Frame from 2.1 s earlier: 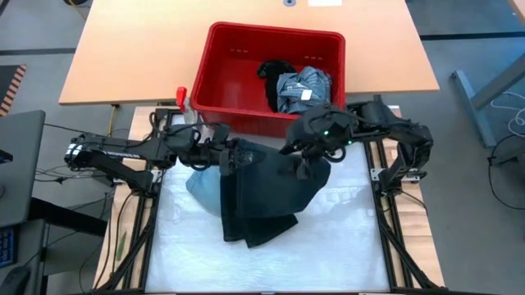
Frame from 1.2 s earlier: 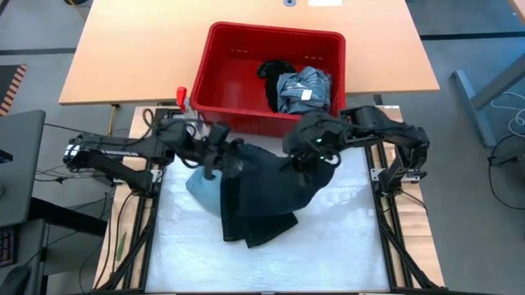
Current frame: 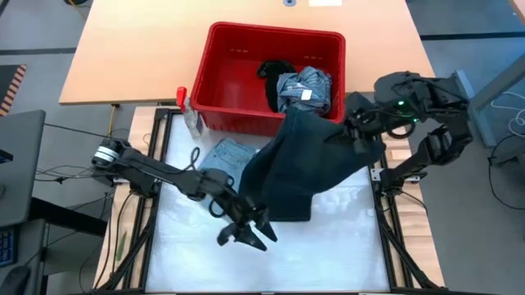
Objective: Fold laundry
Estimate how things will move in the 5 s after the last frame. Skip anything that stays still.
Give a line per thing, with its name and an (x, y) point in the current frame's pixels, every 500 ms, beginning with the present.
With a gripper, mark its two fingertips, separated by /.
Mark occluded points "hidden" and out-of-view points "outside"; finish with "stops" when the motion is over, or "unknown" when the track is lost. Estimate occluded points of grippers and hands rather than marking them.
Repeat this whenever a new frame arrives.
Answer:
dark navy jeans: (305, 157) (314, 174) (323, 191) (329, 199) (324, 172) (317, 188) (308, 214) (300, 241) (297, 241) (294, 241) (295, 235)
robot's left gripper: (275, 241)/(266, 249) (292, 226)/(289, 236) (301, 204)/(300, 216) (304, 195)/(302, 207) (309, 149)/(310, 160) (249, 173)/(248, 182) (272, 202)/(270, 213) (296, 246)/(294, 256) (292, 265)/(291, 275) (286, 257)/(286, 265) (275, 232)/(278, 238)
robot's right gripper: (324, 140)/(324, 139) (350, 134)/(349, 133) (348, 171)/(347, 170) (351, 233)/(348, 231) (340, 206)/(339, 204) (312, 242)/(311, 240) (316, 284)/(314, 282) outside outside (311, 263)/(311, 261) (315, 241)/(314, 239)

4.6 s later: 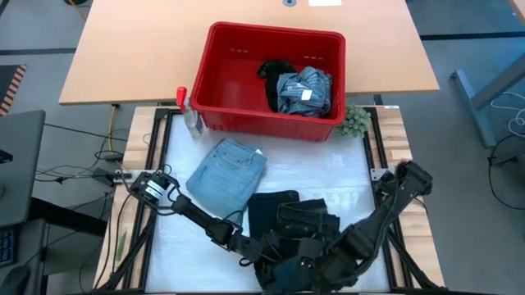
dark navy jeans: (294, 241) (295, 233) (297, 225) (293, 212) (290, 202) (289, 196) (288, 193) (289, 205) (289, 233) (286, 238) (286, 240)
robot's left gripper: (286, 255)/(287, 262) (268, 220)/(271, 226) (280, 200)/(282, 206) (288, 203)/(291, 209) (279, 184)/(283, 189) (277, 175)/(280, 179) (270, 173)/(273, 178) (264, 178)/(267, 182) (272, 217)/(273, 223) (278, 199)/(280, 205) (289, 197)/(291, 212)
robot's right gripper: (311, 261)/(312, 259) (314, 235)/(314, 233) (297, 209)/(297, 208) (291, 194)/(291, 193) (292, 184)/(291, 180) (296, 193)/(295, 185) (299, 187)/(300, 184) (301, 200)/(302, 198) (306, 242)/(306, 239) (300, 249)/(300, 245) (310, 253)/(310, 249)

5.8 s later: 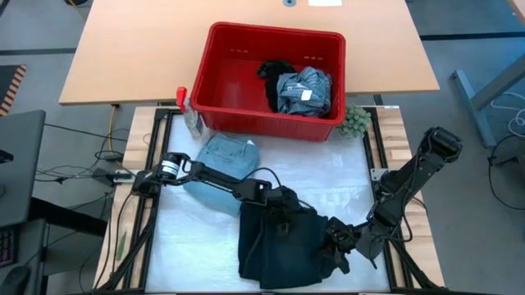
dark navy jeans: (285, 244) (278, 234) (271, 223) (269, 218) (269, 217) (269, 216) (269, 216) (270, 216) (275, 216) (280, 215) (282, 205)
robot's left gripper: (288, 213)/(290, 223) (302, 201)/(303, 203) (275, 193)/(275, 194) (275, 185)/(275, 189) (260, 164)/(261, 180) (245, 195)/(250, 211) (232, 202)/(240, 211) (247, 218)/(255, 226) (254, 227)/(259, 232) (270, 233)/(270, 233) (279, 210)/(279, 210)
robot's right gripper: (314, 256)/(314, 251) (323, 256)/(322, 251) (325, 250)/(324, 245) (317, 258)/(317, 253) (310, 241)/(312, 237) (306, 227)/(314, 221) (302, 219)/(311, 216) (287, 225)/(297, 220) (285, 229)/(289, 226) (288, 226)/(288, 225) (282, 198)/(283, 196)

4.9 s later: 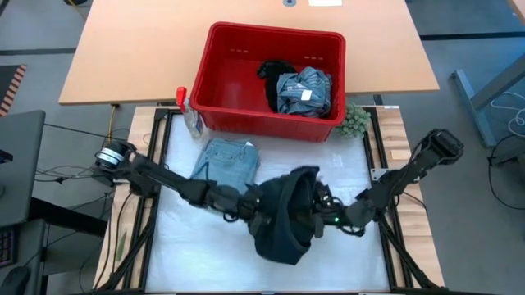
dark navy jeans: (285, 215) (245, 170) (226, 169) stops
robot's left gripper: (280, 219)/(280, 220) (244, 171)/(244, 171) (214, 168)/(214, 168) (212, 173)/(212, 173) (211, 171)/(212, 172) (196, 161)/(201, 164) (220, 153)/(224, 158) (215, 142)/(221, 146) (214, 148)/(219, 152) (212, 149)/(217, 153) (210, 132)/(214, 137)
robot's right gripper: (285, 208)/(285, 206) (249, 167)/(250, 165) (231, 171)/(233, 170) (238, 180)/(243, 172) (238, 153)/(243, 141) (219, 164)/(219, 163) (224, 167)/(224, 167) (223, 171)/(223, 171) (220, 187)/(220, 187) (223, 205)/(223, 204) (223, 173)/(223, 172)

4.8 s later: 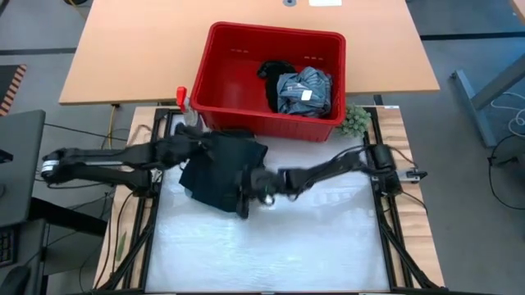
striped blue denim shorts: (304, 92) (304, 92) (304, 92) (304, 92) (304, 92) (304, 92) (304, 92) (305, 91) (303, 74) (320, 130) (321, 172)
robot's left gripper: (212, 133)/(217, 138) (212, 163)/(214, 168) (206, 168)/(209, 169) (211, 176)/(214, 179) (210, 158)/(212, 162) (208, 150)/(211, 153) (206, 145)/(209, 148) (208, 151)/(211, 154) (209, 156)/(212, 160) (213, 162)/(215, 167) (235, 196)/(234, 202)
robot's right gripper: (222, 192)/(222, 192) (221, 153)/(221, 153) (221, 159)/(222, 159) (226, 149)/(226, 149) (291, 78)/(291, 78) (305, 94)/(309, 85) (313, 104)/(317, 93) (314, 94)/(315, 93) (323, 38)/(324, 37) (342, 64)/(342, 62) (329, 161)/(329, 159)

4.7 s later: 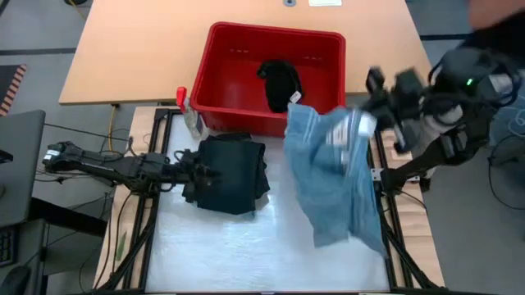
striped blue denim shorts: (333, 174) (313, 170) (306, 172) (305, 171) (304, 170) (304, 170) (304, 170) (305, 170) (302, 169) stops
robot's left gripper: (222, 175)/(221, 180) (239, 204)/(240, 210) (274, 206)/(279, 213) (283, 191)/(288, 199) (283, 188)/(289, 200) (277, 178)/(283, 189) (285, 199)/(286, 200) (289, 212)/(289, 212) (278, 173)/(278, 173) (276, 171)/(276, 171) (274, 172)/(274, 172)
robot's right gripper: (345, 116)/(344, 114) (326, 185)/(327, 184) (298, 195)/(299, 194) (300, 179)/(300, 178) (300, 178)/(300, 177) (299, 176)/(299, 176) (302, 182)/(302, 179) (329, 174)/(329, 170) (328, 207)/(330, 197) (301, 208)/(307, 198) (292, 211)/(300, 202)

